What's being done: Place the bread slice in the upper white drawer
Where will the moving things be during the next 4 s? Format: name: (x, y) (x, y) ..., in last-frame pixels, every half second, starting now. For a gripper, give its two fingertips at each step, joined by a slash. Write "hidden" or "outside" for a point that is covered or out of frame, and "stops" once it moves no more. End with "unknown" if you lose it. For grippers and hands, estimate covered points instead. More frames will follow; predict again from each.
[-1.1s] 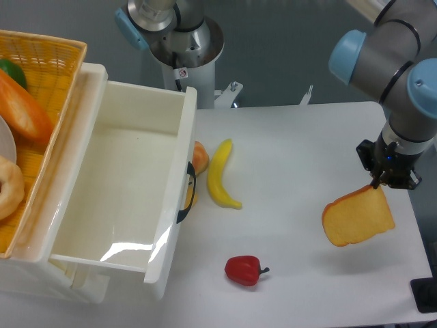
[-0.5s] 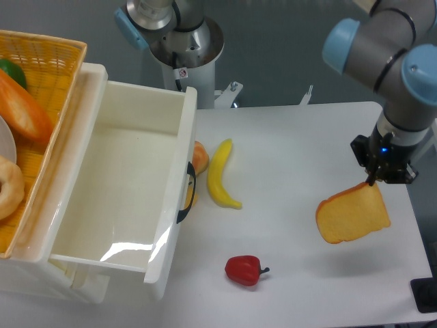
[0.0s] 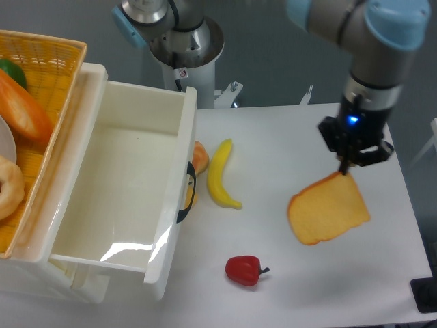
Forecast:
bread slice: (328, 208) (266, 200) (167, 188) (119, 185) (112, 189) (105, 193) stops
gripper: (346, 168)/(346, 168) (282, 159)/(282, 159) (188, 144)/(188, 144) (127, 146)/(127, 146) (136, 151)/(110, 128) (197, 153)/(159, 131) (306, 165)/(261, 153) (361, 187)/(319, 174) (362, 194)/(326, 176)

